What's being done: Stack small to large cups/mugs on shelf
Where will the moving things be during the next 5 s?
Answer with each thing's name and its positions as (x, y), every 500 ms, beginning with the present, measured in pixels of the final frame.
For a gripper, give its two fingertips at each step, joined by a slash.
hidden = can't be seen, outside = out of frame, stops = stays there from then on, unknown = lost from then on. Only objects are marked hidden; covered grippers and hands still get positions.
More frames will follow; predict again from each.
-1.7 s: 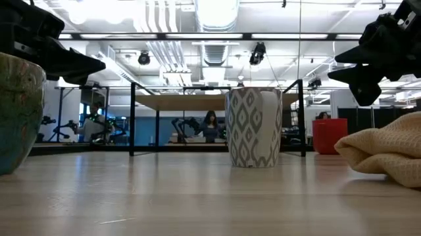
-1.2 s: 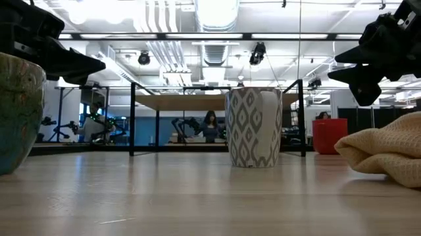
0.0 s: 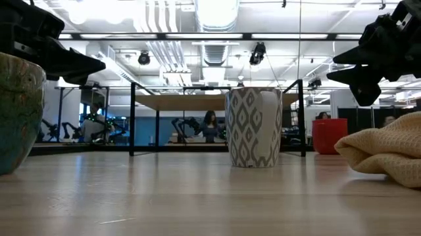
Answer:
robot's left gripper: (103, 76)/(99, 75) (103, 75)/(99, 73) (104, 18)/(100, 11) (105, 2)/outside (56, 16)/(56, 8) outside outside outside outside outside outside
robot's right gripper: (332, 63)/(327, 75) (327, 67)/(324, 78) (326, 66)/(324, 78) (324, 69)/(322, 79) (323, 65)/(322, 76) (322, 67)/(322, 77) stops

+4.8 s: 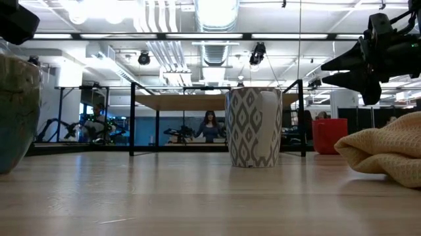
green glazed mug: (13, 113) (26, 84) (97, 44) (155, 44) (178, 65) (177, 73) (174, 68) (169, 71) (169, 74) stops
robot's left gripper: outside outside (104, 44)/(105, 44) (158, 48)/(159, 47) (161, 62)/(162, 62) (160, 69)/(161, 69) (158, 63)/(159, 62) (150, 65)/(150, 65) (151, 68)/(152, 68) (156, 67)/(159, 67) (150, 67)/(154, 67)

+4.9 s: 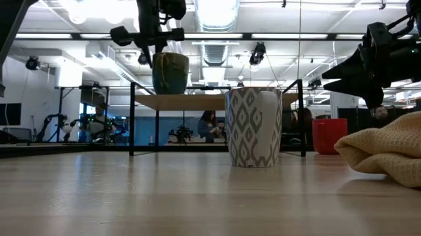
robot's left gripper: (151, 67)/(155, 67) (151, 67)/(155, 67) (158, 70)/(161, 70) (157, 68)/(161, 68) (153, 64)/(163, 62) (148, 41)/(155, 38) (153, 58)/(154, 58) (159, 63)/(159, 63) (157, 61)/(157, 61) (143, 18)/(143, 18) outside
robot's right gripper: (322, 78)/(324, 86) (322, 78)/(324, 86) (322, 78)/(324, 86) (322, 78)/(324, 86) (322, 79)/(324, 88) (322, 80)/(324, 88) (322, 80)/(324, 88) (322, 80)/(324, 88) (322, 80)/(324, 88) (320, 52)/(320, 64) outside/(324, 8)

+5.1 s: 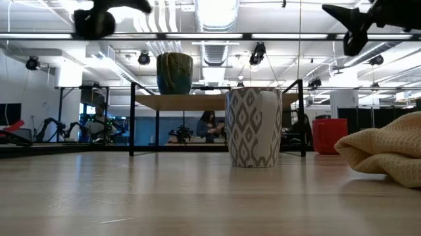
white and grey patterned mug: (254, 127) (254, 127) (254, 127) (254, 127) (254, 127) (254, 127) (254, 127) (254, 127) (254, 125) (253, 123) (248, 69)
robot's left gripper: (150, 12)/(150, 12) (125, 62)/(125, 62) (117, 91)/(117, 91) (114, 95)/(114, 95) (99, 110)/(99, 110) (84, 121)/(84, 121) (74, 133)/(74, 133) (71, 130)/(71, 130) stops
robot's right gripper: outside/(322, 6) outside outside (285, 20)/(293, 31) (277, 48)/(296, 62) (271, 78)/(299, 88) (266, 103)/(291, 109) (266, 111)/(280, 114) (271, 112)/(276, 113) (275, 110)/(275, 110) (267, 57)/(268, 57)

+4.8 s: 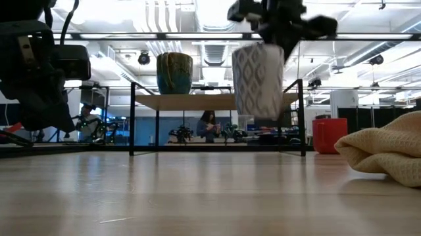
white and grey patterned mug: (258, 81) (234, 52) (228, 70) (224, 70) (221, 76) stops
robot's left gripper: (70, 127)/(70, 127) (77, 121)/(77, 121) (85, 113)/(85, 113) (90, 109)/(90, 109) (91, 107)/(91, 107) (92, 108)/(92, 108) (94, 108)/(94, 108) (94, 109)/(94, 109) (94, 109)/(94, 109) (94, 108)/(94, 108) (99, 95)/(99, 95)
robot's right gripper: (276, 72)/(276, 72) (250, 46)/(250, 46) (242, 63)/(242, 63) (239, 64)/(239, 64) (234, 71)/(235, 72) (235, 70)/(238, 71) (235, 65)/(240, 66) (263, 41)/(270, 43) (329, 57)/(340, 58) (344, 82)/(359, 82) (337, 105)/(351, 106)

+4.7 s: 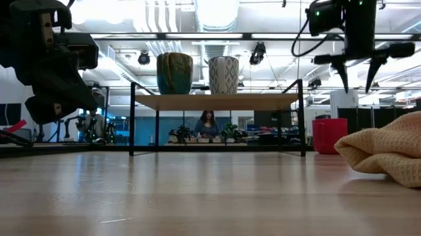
red mug: (330, 136) (330, 136) (330, 136) (332, 136) (333, 135) (332, 119) (323, 70) (288, 54) (274, 61) (266, 70) (261, 76)
robot's left gripper: (93, 106)/(93, 106) (97, 98)/(97, 98) (95, 111)/(95, 111) stops
robot's right gripper: (348, 93)/(364, 93) (342, 111)/(357, 112) (340, 123)/(354, 124) (343, 128)/(350, 128) (349, 131)/(350, 131) (344, 118)/(346, 118) (342, 64)/(343, 64) (300, 50)/(301, 50) (278, 60)/(279, 60) (278, 70)/(279, 70) (273, 75)/(274, 75)

